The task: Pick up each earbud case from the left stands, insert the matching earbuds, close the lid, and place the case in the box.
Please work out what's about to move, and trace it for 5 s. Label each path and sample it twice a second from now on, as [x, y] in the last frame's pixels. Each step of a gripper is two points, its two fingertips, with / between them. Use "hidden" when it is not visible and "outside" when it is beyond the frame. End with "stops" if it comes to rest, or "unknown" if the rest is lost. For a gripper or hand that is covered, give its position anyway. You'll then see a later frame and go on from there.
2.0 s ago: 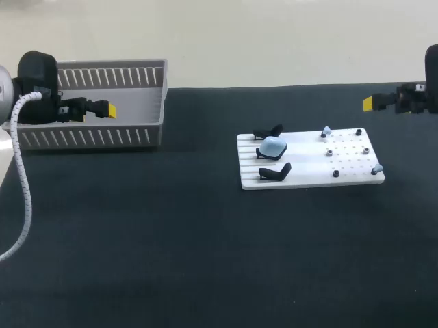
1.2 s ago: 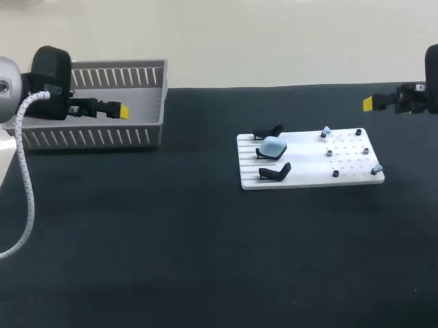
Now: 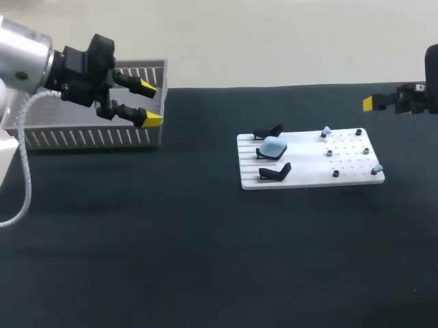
robot's left gripper: [154, 95]/[160, 122] [156, 94]/[161, 120] [187, 97]/[187, 128] [214, 114]/[213, 144] [226, 127]/[225, 150] [238, 134]/[238, 151] [250, 138]/[249, 156] [256, 143]/[255, 157] [259, 143]/[258, 156] [263, 145]/[261, 157] [267, 145]/[266, 157]

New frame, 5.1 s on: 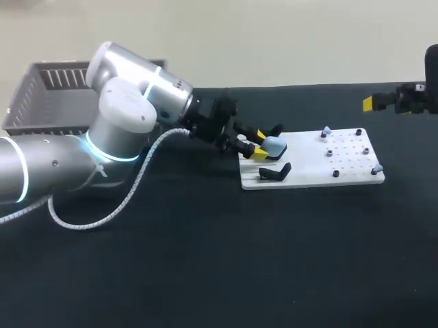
light blue earbud case: [272, 146] [273, 146] [274, 145] [274, 144] [274, 142] [274, 139] stops
robot's left gripper: [268, 145]/[266, 157] [269, 145]/[268, 156] [272, 146]/[271, 155] [272, 144]/[271, 153] [273, 134]/[271, 144] [272, 136]/[271, 146] stops
robot's right gripper: [366, 107]/[396, 110] [366, 107]/[396, 110] [366, 107]/[396, 110] [366, 107]/[396, 110] [366, 107]/[396, 110] [366, 107]/[396, 110] [366, 107]/[396, 110] [366, 107]/[396, 110] [366, 108]/[395, 110] [355, 128]/[385, 122] [320, 144]/[351, 136]

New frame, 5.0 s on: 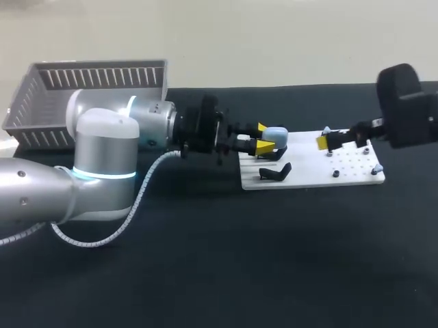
robot's right gripper: [320, 144]/[351, 136] [295, 149]/[328, 141] [285, 147]/[320, 139] [280, 146]/[315, 138] [279, 144]/[314, 137] [282, 132]/[318, 126] [313, 133]/[351, 121] [355, 166]/[396, 152] [369, 179]/[404, 162] [371, 172]/[394, 161] [372, 172]/[389, 165]

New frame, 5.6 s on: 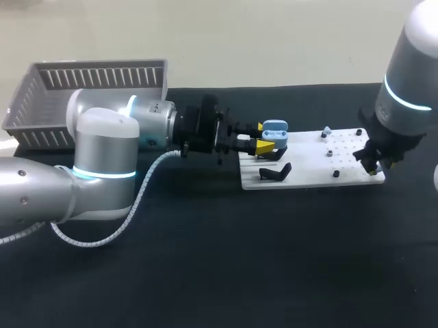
light blue earbud: [377, 169] [377, 169] [377, 169] hidden hidden hidden hidden [316, 148] [307, 141] [299, 134] [289, 130]
robot's right gripper: [372, 172]/[387, 166] [374, 172]/[387, 168] [375, 173]/[385, 170] [376, 169]/[383, 167] [367, 164]/[375, 163] [367, 161]/[376, 159] [346, 156]/[355, 157] [306, 147]/[315, 148] [306, 142]/[315, 144] [294, 135]/[302, 139] [283, 130]/[291, 134]

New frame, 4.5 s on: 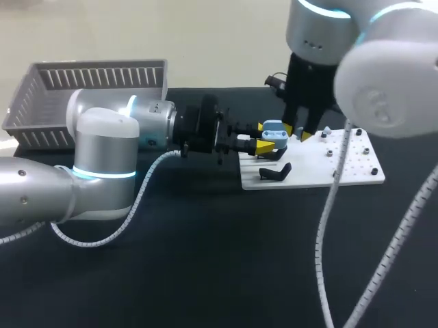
light blue earbud: [299, 134] [289, 130] [283, 128] [282, 127] [283, 128] [283, 128] [282, 131] [281, 135] stops
robot's right gripper: [294, 135]/[302, 139] [283, 130]/[291, 134] [281, 130]/[289, 133] [279, 128]/[287, 131] [280, 129]/[287, 132] [281, 131]/[288, 134] [280, 131]/[288, 135] [268, 127]/[293, 140] [276, 118]/[315, 129] [320, 119]/[346, 126] [325, 116]/[353, 123]

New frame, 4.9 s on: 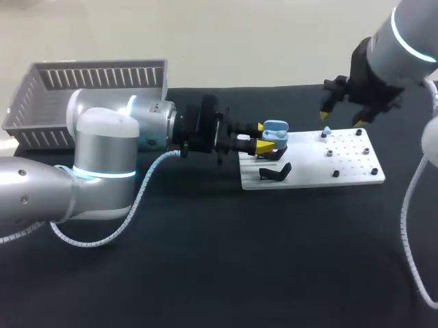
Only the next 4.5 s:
light blue earbud: [326, 131] [326, 131] [326, 131] [326, 131] [326, 131] [327, 130] [328, 129] [328, 128] [322, 114] [313, 124]
robot's right gripper: [326, 117]/[353, 124] [325, 121]/[347, 126] [322, 130]/[342, 134] [321, 129]/[338, 134] [321, 131]/[335, 135] [322, 132]/[333, 135] [324, 134]/[332, 136] [325, 129]/[332, 131] [319, 114]/[327, 115] [308, 125]/[316, 125]

